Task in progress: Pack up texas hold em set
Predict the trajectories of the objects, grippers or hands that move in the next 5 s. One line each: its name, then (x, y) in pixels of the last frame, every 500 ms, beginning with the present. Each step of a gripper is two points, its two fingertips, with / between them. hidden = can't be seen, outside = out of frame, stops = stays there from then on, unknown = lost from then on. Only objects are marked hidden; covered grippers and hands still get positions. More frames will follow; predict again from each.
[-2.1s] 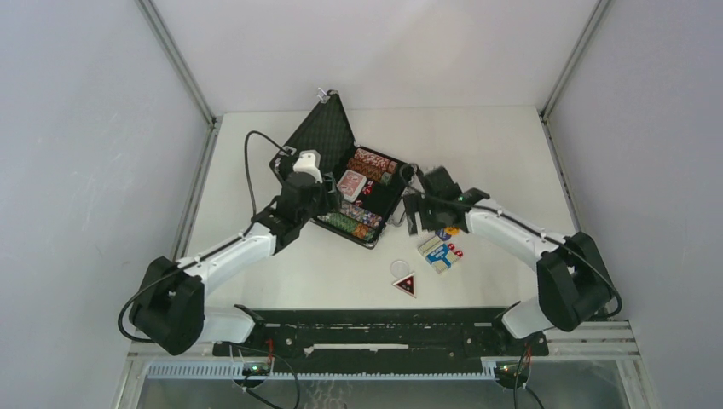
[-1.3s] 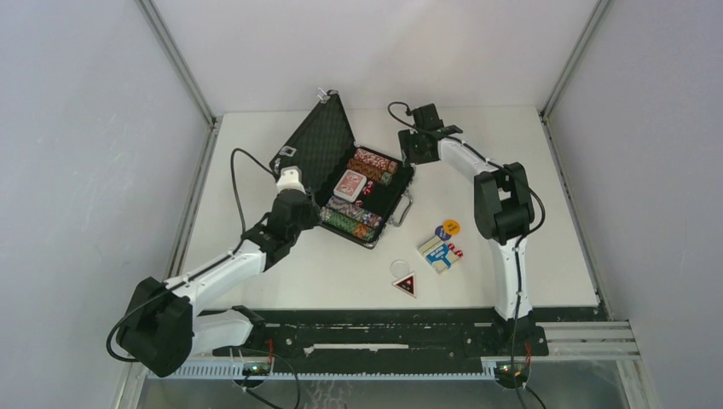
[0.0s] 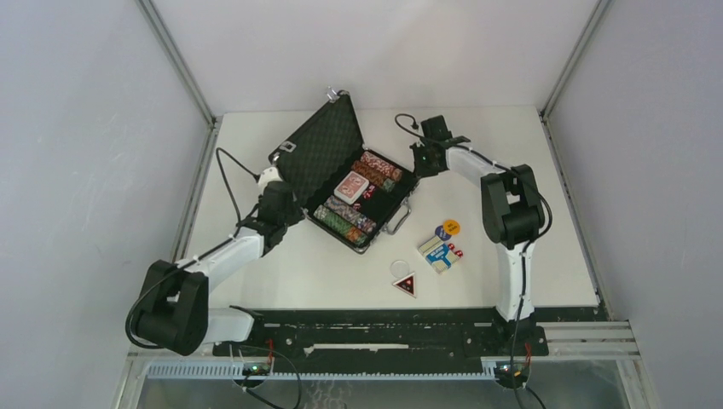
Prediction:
blue and white card box: (437, 254) (437, 254) (437, 254) (437, 254) (437, 254) (437, 254) (437, 254) (433, 254) (419, 255) (414, 255) (412, 254)
robot's left gripper: (286, 212)/(297, 208) (287, 196)/(298, 191) (288, 182)/(298, 177) (293, 162)/(304, 157) (295, 157)/(307, 152) (293, 132)/(310, 125) (314, 171)/(332, 167) (305, 195)/(323, 191) (304, 203)/(322, 199) (307, 205)/(325, 202) (308, 207)/(331, 203)
robot's right gripper: (418, 177)/(418, 177) (424, 198)/(424, 198) (420, 213)/(420, 213) (410, 220)/(410, 220) (406, 220)/(410, 220) (402, 214)/(429, 209) (426, 255)/(455, 251) (423, 258)/(452, 253) (403, 263)/(430, 255) (398, 259)/(425, 251) (397, 255)/(418, 248)

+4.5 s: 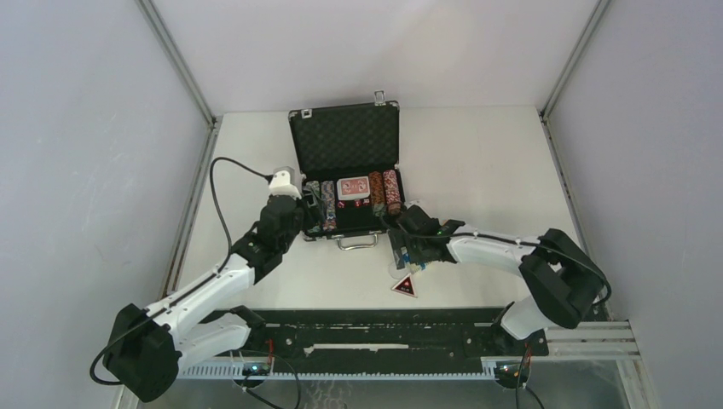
blue and white card box: (415, 255) (412, 254) (413, 251) (417, 255) (407, 261) (402, 261) (402, 261) (402, 256) (400, 245) (385, 227) (359, 216)
robot's left gripper: (307, 205)/(325, 202) (308, 207)/(330, 203) (310, 208)/(333, 204) (331, 211)/(352, 210) (369, 228)/(383, 229) (388, 241)/(397, 242) (397, 253)/(404, 254) (402, 258)/(405, 258) (402, 250)/(404, 250) (378, 223)/(380, 222) (349, 202)/(352, 200)
robot's right gripper: (400, 261)/(428, 253) (397, 255)/(418, 248) (402, 248)/(423, 241) (404, 251)/(425, 241) (400, 270)/(419, 254) (400, 269)/(417, 252) (398, 271)/(416, 254) (399, 273)/(416, 256) (398, 267)/(419, 250) (408, 250)/(431, 236) (411, 244)/(434, 233)

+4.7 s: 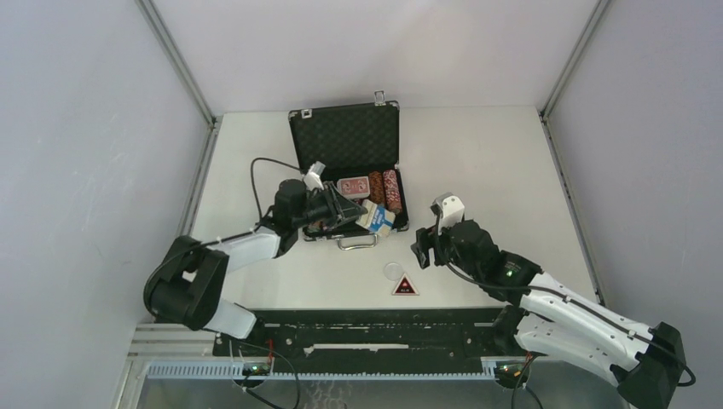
blue and white card box: (376, 218) (344, 214) (345, 215) (350, 212) (351, 211) (350, 207) (348, 206) (352, 207) (355, 210) (355, 214) (353, 216)
robot's left gripper: (364, 212)/(367, 210) (333, 208)/(336, 206) (333, 210)/(335, 208) (337, 206)/(339, 204) (339, 204)/(342, 202) (339, 199)/(342, 197) (335, 200)/(339, 198) (343, 201)/(346, 199) (345, 209)/(348, 207) (338, 219)/(351, 210) (315, 213)/(331, 206)

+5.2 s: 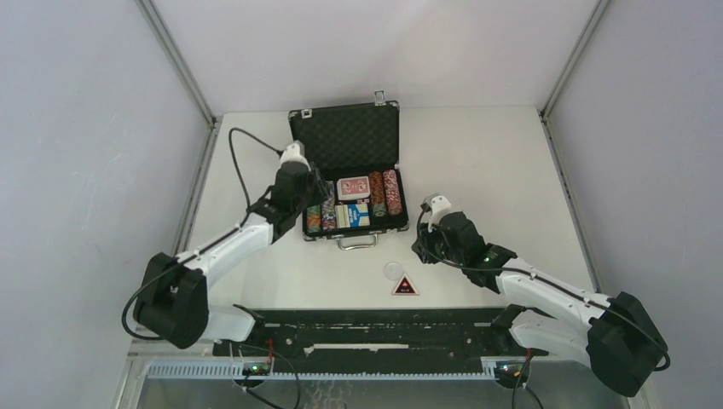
robot's left gripper: (322, 188)/(329, 186) (343, 192)/(351, 190) (360, 209)/(367, 208) (345, 195)/(359, 193) (338, 217)/(352, 216) (341, 218)/(355, 217) (328, 206)/(350, 202) (328, 205)/(350, 201) (333, 210)/(354, 207) stops
robot's right gripper: (413, 246)/(420, 243) (412, 247)/(421, 243) (412, 247)/(422, 242) (412, 247)/(422, 242) (412, 247)/(422, 242) (412, 247)/(422, 242) (404, 253)/(426, 243) (426, 217)/(452, 216) (441, 232)/(455, 234) (436, 239)/(453, 241) (439, 241)/(454, 243)

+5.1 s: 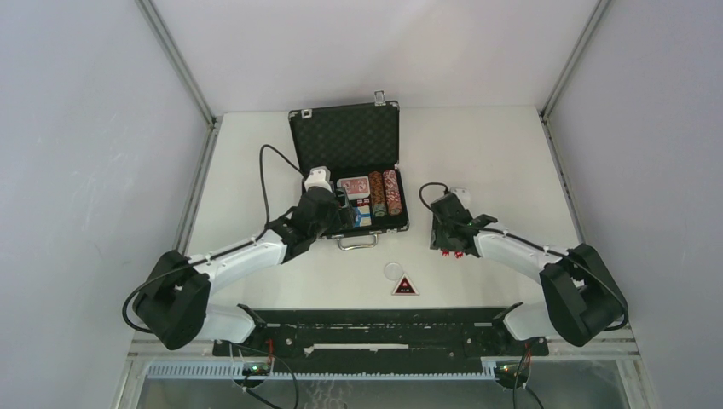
red die: (445, 252) hidden hidden hidden hidden hidden hidden hidden (360, 203) stops
robot's left gripper: (334, 215)/(355, 212) (334, 215)/(355, 212) (334, 215)/(355, 212) (330, 211)/(351, 207) (312, 214)/(333, 206) (310, 212)/(331, 203) (310, 212)/(331, 203) (311, 212)/(332, 204) (313, 212)/(334, 204) (319, 216)/(339, 209) (322, 218)/(342, 210)
robot's right gripper: (435, 243)/(450, 244) (435, 251)/(450, 253) (441, 253)/(445, 253) (410, 214)/(414, 214) (352, 190)/(355, 189) (349, 202)/(352, 201) (351, 202)/(355, 201) (346, 201)/(358, 199) (378, 203)/(390, 201) (441, 240)/(457, 244) (453, 246)/(467, 252)

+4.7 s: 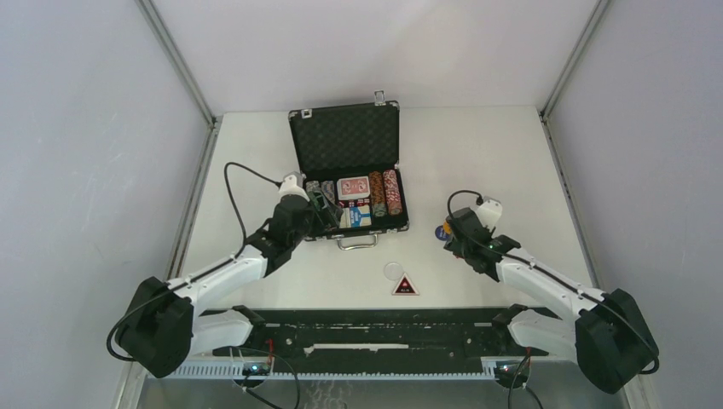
robot's left gripper: (320, 217)/(341, 210) (322, 218)/(342, 211) (322, 218)/(342, 211) (322, 218)/(342, 211) (322, 218)/(342, 210) (306, 211)/(325, 201) stops
robot's right gripper: (452, 241)/(466, 247) (452, 249)/(463, 254) (453, 250)/(459, 253) (449, 249)/(455, 252) (414, 224)/(420, 225) (357, 191)/(363, 191) (341, 198)/(347, 197) (343, 202)/(349, 202) (339, 202)/(352, 201) (343, 198)/(356, 196) (384, 203)/(396, 202)

